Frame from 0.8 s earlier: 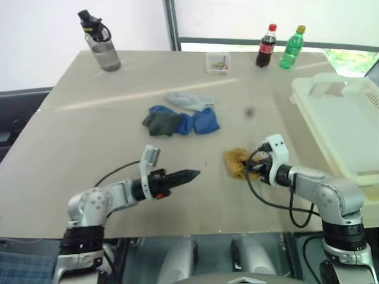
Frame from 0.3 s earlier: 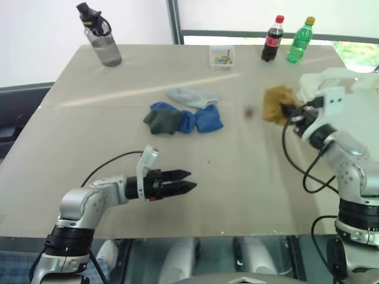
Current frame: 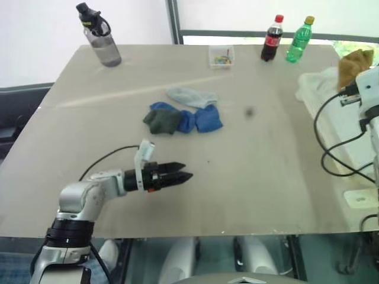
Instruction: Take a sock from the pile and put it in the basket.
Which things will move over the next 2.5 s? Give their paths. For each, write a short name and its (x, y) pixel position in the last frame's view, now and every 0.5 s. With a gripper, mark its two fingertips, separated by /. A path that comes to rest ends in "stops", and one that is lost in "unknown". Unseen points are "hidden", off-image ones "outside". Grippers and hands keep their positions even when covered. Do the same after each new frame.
mustard yellow sock: (355, 69) (354, 96) (352, 112) (351, 122) stops
left gripper: (186, 165)/(193, 175) (178, 135)/(187, 146) (177, 124)/(188, 140) (176, 120)/(187, 138) (172, 132)/(182, 150) (165, 147)/(175, 166)
right gripper: (354, 72)/(352, 76) (354, 93)/(352, 98) (350, 108)/(347, 115) (346, 118)/(337, 133) (321, 131)/(309, 147) (312, 146)/(297, 167)

